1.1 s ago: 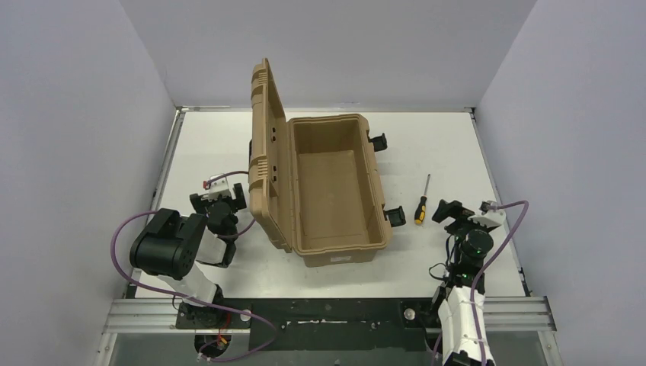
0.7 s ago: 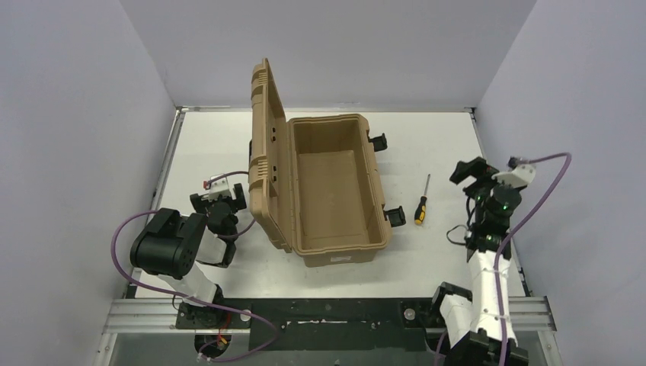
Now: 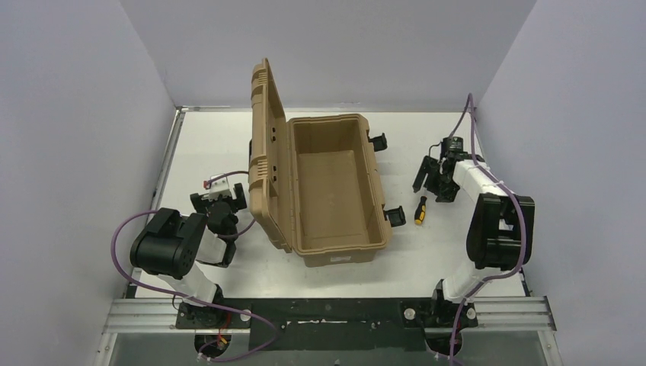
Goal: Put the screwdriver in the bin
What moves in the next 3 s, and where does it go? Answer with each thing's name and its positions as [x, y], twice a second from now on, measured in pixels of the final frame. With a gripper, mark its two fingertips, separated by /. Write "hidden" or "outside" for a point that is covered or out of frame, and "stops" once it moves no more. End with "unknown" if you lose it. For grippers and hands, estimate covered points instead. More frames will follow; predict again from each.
black and yellow screwdriver: [423, 200] [421, 201] [395, 117] [333, 170] [333, 194] [336, 200] [336, 200]
right gripper: [415, 190]/[439, 200] [417, 201]/[425, 205] [389, 120]/[397, 123] [329, 175]/[337, 175] [329, 199]/[337, 197] [328, 183]/[347, 181] [335, 153]/[367, 153]

